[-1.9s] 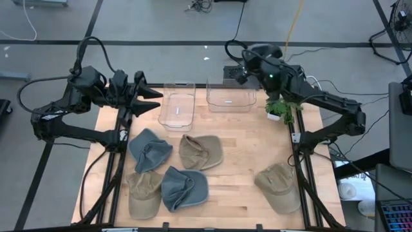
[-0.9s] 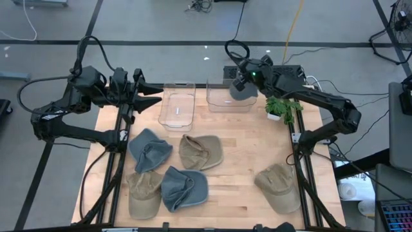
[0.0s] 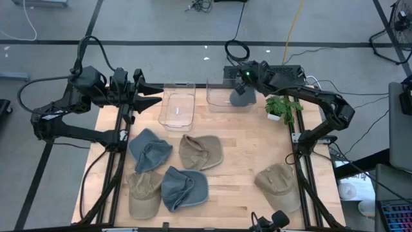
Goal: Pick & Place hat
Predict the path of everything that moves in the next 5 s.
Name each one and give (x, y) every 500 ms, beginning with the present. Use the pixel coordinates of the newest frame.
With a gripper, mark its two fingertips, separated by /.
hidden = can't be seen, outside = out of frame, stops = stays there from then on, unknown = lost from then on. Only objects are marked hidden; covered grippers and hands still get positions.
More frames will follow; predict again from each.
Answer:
robot's left gripper: (164, 90)/(162, 98) (164, 90)/(162, 98) (164, 90)/(162, 98) (164, 90)/(162, 98) (164, 90)/(162, 99) (172, 119)/(169, 127) (169, 148)/(165, 155) (173, 173)/(172, 180) (175, 195)/(178, 200) (172, 207)/(177, 212) (174, 205)/(181, 211)
robot's right gripper: (245, 73)/(246, 73) (244, 76)/(248, 72) (242, 76)/(250, 69) (230, 83)/(237, 74) (226, 94)/(231, 83) (218, 105)/(222, 93) (214, 113)/(219, 99) (218, 127)/(221, 112) (224, 132)/(226, 116) (224, 135)/(226, 118) (224, 136)/(225, 120)

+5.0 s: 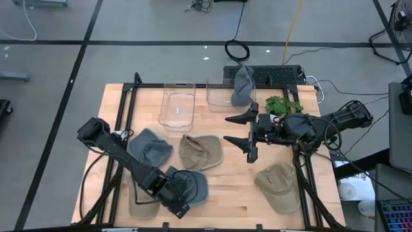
blue-gray cap: (184, 188) (184, 188) (184, 188) (184, 188) (186, 191) (188, 207) (184, 182) (187, 167) (189, 155) (191, 151) (192, 143)
robot's left gripper: (174, 205)/(181, 211) (174, 200)/(180, 205) (176, 203)/(181, 207) (173, 202)/(179, 207) (177, 208)/(177, 208) (186, 209)/(186, 209) (181, 183)/(181, 183) (183, 163)/(183, 163) (184, 148)/(184, 148) (184, 144)/(184, 144) (185, 142)/(185, 142)
robot's right gripper: (224, 136)/(225, 120) (224, 138)/(225, 121) (224, 138)/(225, 121) (224, 138)/(225, 121) (224, 138)/(225, 121) (229, 138)/(230, 121) (236, 143)/(235, 125) (227, 154)/(226, 137) (223, 155)/(223, 138) (214, 152)/(215, 136) (214, 149)/(213, 147)

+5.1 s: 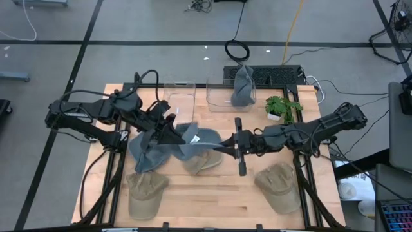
blue-gray cap: (192, 142) (199, 143) (206, 131) (201, 119) (195, 108) (193, 109) (194, 108) (200, 102) (203, 111) (206, 124) (207, 130)
robot's left gripper: (186, 142)/(185, 142) (174, 129)/(170, 133) (174, 98)/(170, 109) (178, 89)/(171, 108) (197, 89)/(191, 106) (203, 99)/(193, 118) (193, 111)/(189, 116) (188, 122)/(188, 122) (179, 124)/(179, 124) (184, 133)/(184, 133) (188, 138)/(187, 138)
robot's right gripper: (213, 148)/(213, 147) (231, 149)/(231, 149) (248, 123)/(248, 123) (237, 106)/(237, 106) (229, 113)/(229, 113) (231, 115)/(231, 115) (229, 112)/(229, 112) (232, 128)/(225, 119) (241, 123)/(235, 111) (242, 108)/(240, 98) (231, 118)/(228, 107)

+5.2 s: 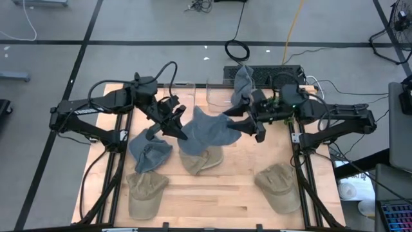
blue-gray cap: (207, 131) (210, 129) (212, 128) (220, 114) (227, 101) (233, 88) (232, 75) (231, 63) (232, 79) (232, 87) (236, 89)
robot's left gripper: (187, 138)/(187, 138) (188, 138)/(188, 138) (187, 136)/(184, 139) (181, 106)/(179, 110) (176, 99)/(174, 104) (176, 99)/(174, 103) (177, 94)/(175, 98) stops
robot's right gripper: (226, 125)/(222, 115) (222, 128)/(220, 124) (233, 121)/(233, 121) (242, 104)/(242, 103) (240, 93)/(241, 92) (248, 67)/(248, 67) (242, 46)/(242, 46) (230, 50)/(230, 50) (224, 64)/(225, 64) (226, 72)/(226, 72) (232, 80)/(233, 80)

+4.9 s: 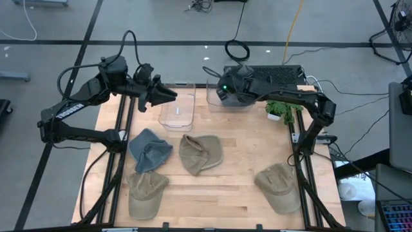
robot's left gripper: (177, 95)/(175, 98) (177, 95)/(176, 98) (178, 94)/(176, 97) (178, 94)/(176, 97) (178, 97)/(176, 100) (178, 100)/(176, 103) (178, 100)/(176, 103) (168, 130)/(167, 132) (151, 150)/(152, 152) (148, 132)/(150, 143) (148, 142)/(154, 151)
robot's right gripper: (232, 79)/(232, 79) (232, 79)/(235, 76) (216, 77)/(222, 72) (218, 78)/(218, 78) (239, 82)/(239, 82) (228, 73)/(228, 73) (222, 83)/(225, 78) (215, 104)/(220, 92) (215, 104)/(220, 91) (215, 110)/(218, 95) (216, 110)/(218, 96)

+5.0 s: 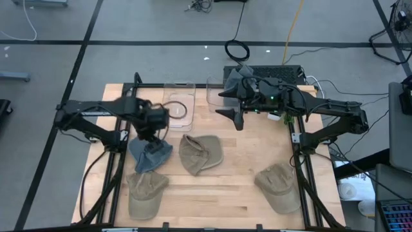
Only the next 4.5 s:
blue-gray cap: (149, 151) (149, 151) (149, 151) (149, 151) (149, 151) (149, 151) (151, 152) (158, 153) (169, 143) (177, 125)
robot's left gripper: (148, 142)/(154, 151) (151, 149)/(160, 158) (156, 155)/(164, 163) (155, 157)/(163, 166) (155, 161)/(159, 166) (157, 164)/(157, 164) (157, 163)/(157, 163) (163, 157)/(163, 157) (167, 144)/(167, 145) (168, 124)/(168, 124)
robot's right gripper: (216, 110)/(218, 96) (221, 115)/(222, 99) (231, 111)/(232, 94) (236, 112)/(236, 95) (236, 112)/(236, 94) (236, 111)/(236, 94) (236, 111)/(236, 94) (235, 111)/(235, 94) (228, 115)/(228, 99) (225, 104)/(227, 91)

